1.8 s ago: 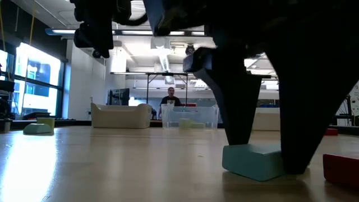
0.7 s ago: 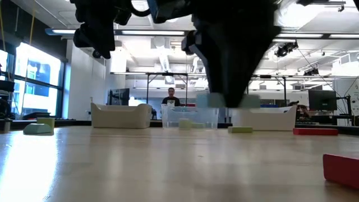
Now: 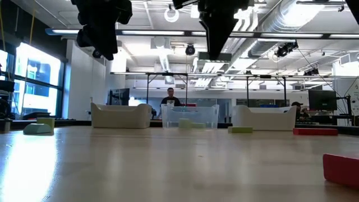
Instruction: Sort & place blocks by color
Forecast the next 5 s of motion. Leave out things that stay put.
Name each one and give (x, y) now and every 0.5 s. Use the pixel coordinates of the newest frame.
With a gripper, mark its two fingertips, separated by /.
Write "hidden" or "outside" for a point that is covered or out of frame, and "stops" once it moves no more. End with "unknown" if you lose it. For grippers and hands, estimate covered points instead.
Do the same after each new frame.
teal block: (215, 57) (234, 49) (268, 65) (262, 87) (260, 106) hidden hidden hidden hidden hidden hidden
robot's left gripper: (113, 60)/(117, 55) (114, 61)/(117, 56) (117, 61)/(120, 57) (117, 63)/(122, 59) (118, 65)/(124, 62) (118, 66)/(124, 63) (111, 69)/(119, 65) (76, 87)/(87, 85) (57, 102)/(67, 104) (56, 105)/(61, 107) (48, 107)/(51, 109)
robot's right gripper: (214, 59)/(213, 58) (234, 53)/(234, 51) (264, 67)/(267, 66) (253, 84)/(256, 84) (254, 110)/(257, 110) (254, 115)/(259, 114) (246, 104)/(252, 103) (238, 90)/(244, 90) (240, 92)/(246, 91) stops

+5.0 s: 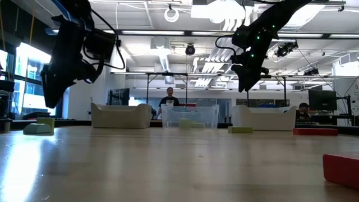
yellow-green block: (46, 125) (46, 125) (46, 125) (62, 117) (83, 107) (113, 92) (148, 69) (164, 46) (169, 32) (170, 29) (170, 25)
robot's left gripper: (48, 107)/(51, 109) (45, 114)/(46, 116) (47, 125)/(48, 127) (42, 126)/(42, 128) (64, 116)/(65, 116) (120, 95)/(123, 91) (148, 76)/(151, 70) (169, 45)/(169, 37) (173, 33)/(172, 25) (173, 32)/(173, 24) (174, 29)/(173, 20)
robot's right gripper: (240, 92)/(245, 92) (240, 92)/(245, 92) (240, 92)/(246, 92) (240, 92)/(246, 92) (233, 90)/(238, 92) (213, 73)/(215, 79) (190, 50)/(190, 57) (176, 32)/(176, 37) (172, 27)/(173, 30) (171, 23)/(172, 25) (170, 22)/(172, 25)

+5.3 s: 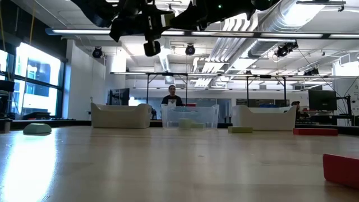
yellow-green block: (169, 20) (169, 20) (169, 22) (171, 25) (173, 27) (174, 29) (185, 45) (191, 63) (194, 82) (193, 100) (195, 113)
robot's left gripper: (173, 24)/(172, 15) (173, 25)/(172, 17) (173, 27)/(172, 18) (176, 31)/(175, 22) (176, 31)/(175, 22) (177, 35)/(176, 21) (172, 47)/(173, 34) (168, 56)/(171, 46) (157, 76)/(163, 68) (155, 82)/(162, 76) (136, 95)/(145, 90)
robot's right gripper: (170, 23)/(171, 26) (170, 23)/(171, 26) (169, 22)/(172, 25) (168, 27)/(171, 30) (169, 29)/(171, 30) (172, 33)/(173, 35) (183, 49)/(185, 49) (195, 63)/(197, 64) (191, 83)/(194, 84) (191, 103)/(193, 105) (192, 106)/(196, 109)

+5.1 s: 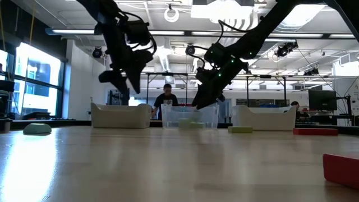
yellow-green block: (195, 116) (195, 124) stops
light teal block: (37, 129) (37, 129) (37, 129) (37, 129) (37, 129) (37, 129) (38, 129) (38, 129) (38, 129) (39, 128) (51, 118)
robot's left gripper: (128, 98)/(137, 94) (96, 92)/(105, 91) (64, 92)/(77, 91) (41, 103)/(58, 104) (32, 118)/(50, 119) (38, 124)/(56, 124) (37, 122)/(55, 122) (33, 126)/(51, 128) (30, 133)/(44, 136) (34, 134)/(42, 135) (53, 123)/(61, 121)
robot's right gripper: (192, 106)/(196, 109) (190, 102)/(195, 105) (177, 80)/(182, 84) (173, 80)/(178, 84) (172, 80)/(176, 83) (172, 81)/(177, 83) (173, 81)/(177, 84) (173, 81)/(177, 84) (173, 81)/(177, 84) (173, 81)/(177, 84) (169, 75)/(171, 79)

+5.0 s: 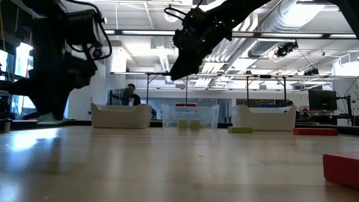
light teal block: (51, 118) (82, 70) (113, 22) (126, 2) (131, 2) (135, 1) (134, 2) (134, 3) (141, 21) (159, 50) (190, 75)
robot's left gripper: (53, 123)/(61, 121) (113, 72)/(117, 62) (128, 23)/(128, 10) (131, 10)/outside (135, 5)/outside (140, 10)/outside (140, 9)/outside (141, 14)/outside (146, 30)/(146, 12) (143, 54)/(145, 39) (142, 59)/(144, 46)
robot's right gripper: (169, 75)/(171, 79) (164, 40)/(158, 49) (153, 4)/(143, 12) outside outside outside outside outside/(131, 1) (139, 20)/(138, 22) (156, 48)/(156, 49) (187, 84)/(187, 84)

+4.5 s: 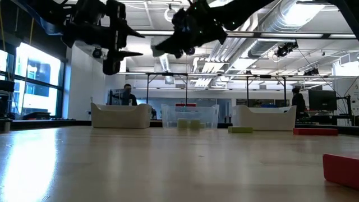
light teal block: (159, 50) (190, 75) (219, 93) (236, 93) (245, 101) hidden hidden hidden hidden hidden hidden
robot's left gripper: (143, 54)/(145, 39) (142, 59)/(144, 46) (141, 62)/(145, 49) (141, 63)/(145, 51) (139, 64)/(143, 53) (139, 64)/(143, 53) (140, 64)/(143, 53) (143, 59)/(143, 50) stops
robot's right gripper: (156, 48)/(156, 49) (187, 84)/(187, 84) (216, 93)/(217, 93) (234, 94)/(235, 94) (243, 104)/(244, 104) (244, 106)/(248, 107) (239, 93)/(244, 96) (245, 91)/(249, 96) (257, 100)/(258, 103) (261, 99)/(260, 98) (245, 91)/(243, 91)

